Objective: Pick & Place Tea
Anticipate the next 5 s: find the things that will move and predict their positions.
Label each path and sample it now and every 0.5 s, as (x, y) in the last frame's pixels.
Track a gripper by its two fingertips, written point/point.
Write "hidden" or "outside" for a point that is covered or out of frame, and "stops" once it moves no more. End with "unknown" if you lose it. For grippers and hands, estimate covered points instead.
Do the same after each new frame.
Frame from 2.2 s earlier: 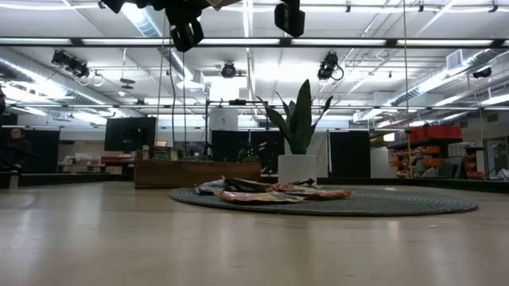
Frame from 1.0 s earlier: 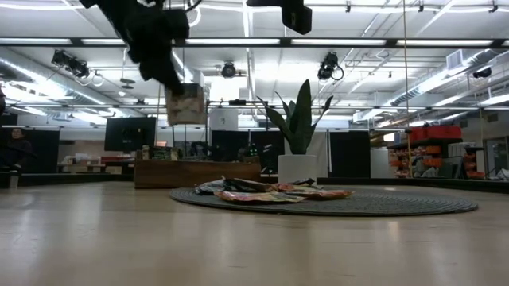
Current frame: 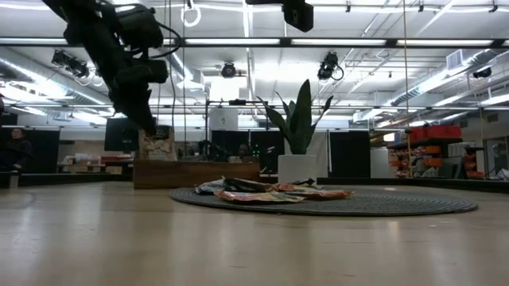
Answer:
tan tea packet: (157, 144) (156, 150) (155, 156) (154, 163) stops
tan tea packet: (247, 185) (247, 185) (247, 185) (247, 185) (247, 185) (247, 185) (247, 185) (246, 185) (237, 186) (228, 185) (240, 177)
robot's left gripper: (154, 132)/(154, 132) (152, 141)/(152, 140) (149, 140)/(153, 138) (183, 67)/(188, 59) (188, 36)/(190, 24) (183, 23)/(184, 9) stops
robot's right gripper: outside outside outside/(247, 1) (243, 14)/(249, 33) (235, 63)/(244, 80) (237, 106)/(243, 111) (250, 155)/(252, 154) (259, 169)/(257, 166) (252, 183)/(250, 179) (261, 193)/(259, 192) (256, 187)/(256, 187)

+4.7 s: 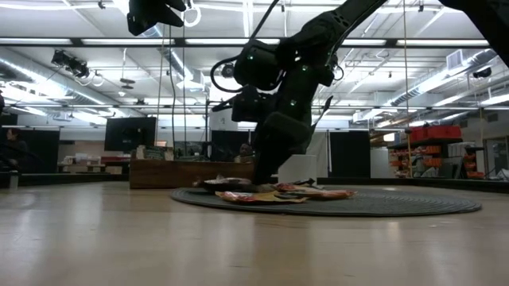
tan tea packet: (228, 184) (247, 172) (246, 106) (234, 53) (225, 10) (226, 11) (226, 12) (225, 12) (213, 9) (192, 6) hidden
red and yellow tea packet: (262, 197) (274, 196) stops
robot's left gripper: (182, 26)/(184, 11) (183, 27)/(185, 13) (189, 30)/(195, 19) (205, 10)/outside (207, 6)/outside (216, 3)/outside (221, 11)/outside (223, 6)/(224, 6) (207, 15)/(207, 15) outside outside
robot's right gripper: (257, 192)/(256, 191) (261, 174)/(261, 174) (254, 108)/(254, 108) (235, 36)/(235, 36) (227, 13)/(227, 13) (228, 13)/(228, 13) (228, 14)/(228, 14) (227, 16)/(227, 16) outside/(224, 2) outside outside

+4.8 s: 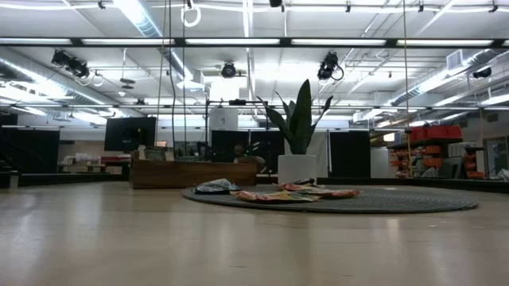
tan tea packet: hidden hidden hidden hidden hidden hidden hidden (202, 0) (186, 46) (163, 112) (159, 133)
robot's left gripper: outside outside outside outside outside outside outside outside (187, 44)/(187, 44) (166, 106)/(166, 106) (164, 119)/(164, 119)

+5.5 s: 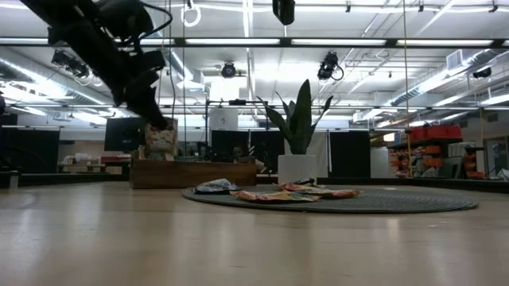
tan tea packet: (161, 137) (157, 150) (158, 152) (158, 154) stops
dark blue tea packet: (216, 187) (216, 187) (216, 187) (216, 187) (216, 187) (216, 187) (216, 187) (215, 187) (214, 180) (216, 129) (219, 62)
robot's left gripper: (165, 125)/(165, 125) (160, 139)/(160, 139) (158, 140)/(162, 139) (177, 83)/(185, 77) (186, 52)/(193, 39) (178, 50)/(184, 35) (175, 48)/(181, 32) (174, 49)/(180, 33) (173, 51)/(179, 35) (172, 53)/(179, 38) (179, 41)/(190, 26)
robot's right gripper: outside outside outside (262, 38)/(270, 52) (236, 86)/(249, 104) (212, 156)/(227, 161) (213, 173)/(221, 175) (219, 188)/(225, 187) (221, 186)/(222, 186) (223, 137)/(223, 137) (228, 57)/(228, 58)

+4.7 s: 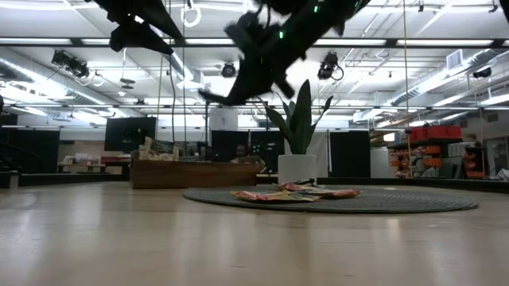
dark blue tea packet: (218, 98) (220, 37) (222, 28) (221, 24) (220, 22) hidden hidden hidden hidden hidden hidden
robot's left gripper: (173, 52)/(181, 38) (185, 30)/(196, 12) (197, 26)/(207, 5) (215, 30)/(224, 8) (216, 29)/(223, 12) (219, 22)/(219, 21) (214, 5)/(214, 4) (171, 4)/(171, 3) (174, 5)/(174, 5) (185, 3)/(185, 3) outside
robot's right gripper: (226, 101)/(227, 101) (229, 41)/(229, 42) (227, 27)/(227, 28) (226, 26)/(227, 26) (224, 24)/(224, 25) (223, 23)/(224, 23) outside/(228, 9) outside outside outside outside

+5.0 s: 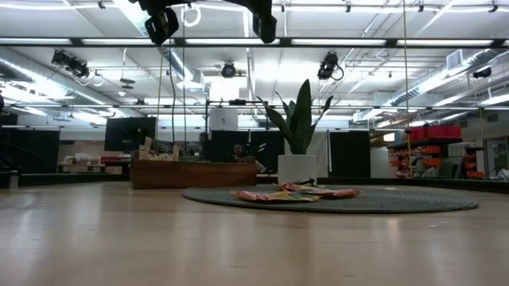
dark blue tea packet: hidden hidden hidden hidden hidden hidden hidden (200, 102) (199, 131) (200, 146) (200, 148)
robot's left gripper: outside outside outside outside outside outside (191, 16)/(191, 16) (195, 92)/(195, 92) (201, 121)/(201, 121) (200, 135)/(200, 135) (200, 135)/(200, 135)

